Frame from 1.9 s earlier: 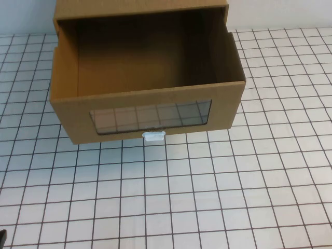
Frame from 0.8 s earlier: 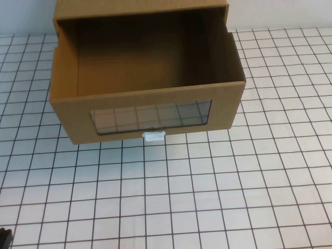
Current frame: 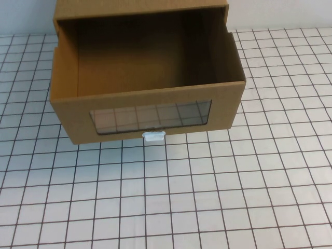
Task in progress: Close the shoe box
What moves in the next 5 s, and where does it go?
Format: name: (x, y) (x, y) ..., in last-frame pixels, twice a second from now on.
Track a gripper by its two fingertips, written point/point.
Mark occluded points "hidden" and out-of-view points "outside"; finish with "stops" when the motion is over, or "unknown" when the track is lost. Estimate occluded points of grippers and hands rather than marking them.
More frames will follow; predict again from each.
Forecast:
brown cardboard shoe box drawer: (147, 76) (147, 76) (147, 76) (147, 76) (147, 76) (148, 76) (148, 78) (148, 69) (147, 57) (148, 53) (147, 51)
left gripper: outside outside outside outside outside (114, 3)/(114, 0) (117, 1)/(117, 0) (122, 5)/(121, 1) stops
right gripper: outside outside outside outside outside (240, 95)/(243, 106) (159, 143)/(164, 152) (110, 125)/(114, 132) (106, 96)/(109, 103) (109, 85)/(112, 92) (110, 44)/(114, 52)

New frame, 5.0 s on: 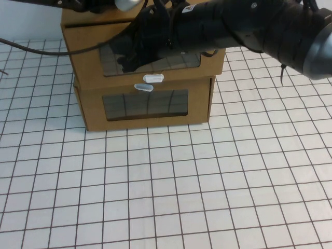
brown cardboard shoe box drawer: (147, 51) (147, 49) (147, 48) (147, 46) (146, 44) (146, 43) stops
right gripper: (110, 44)/(114, 52) (117, 43)/(120, 51) (115, 46)/(118, 54) (118, 48)/(121, 56) (151, 47)/(154, 56) (216, 47)/(219, 56) (281, 46)/(283, 57) outside outside outside outside

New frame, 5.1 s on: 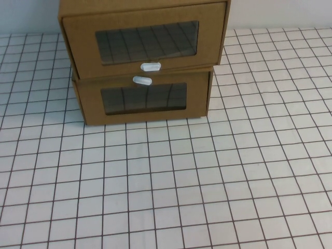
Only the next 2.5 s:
left gripper: outside (7, 221)/(2, 221) (12, 230)/(5, 229) stops

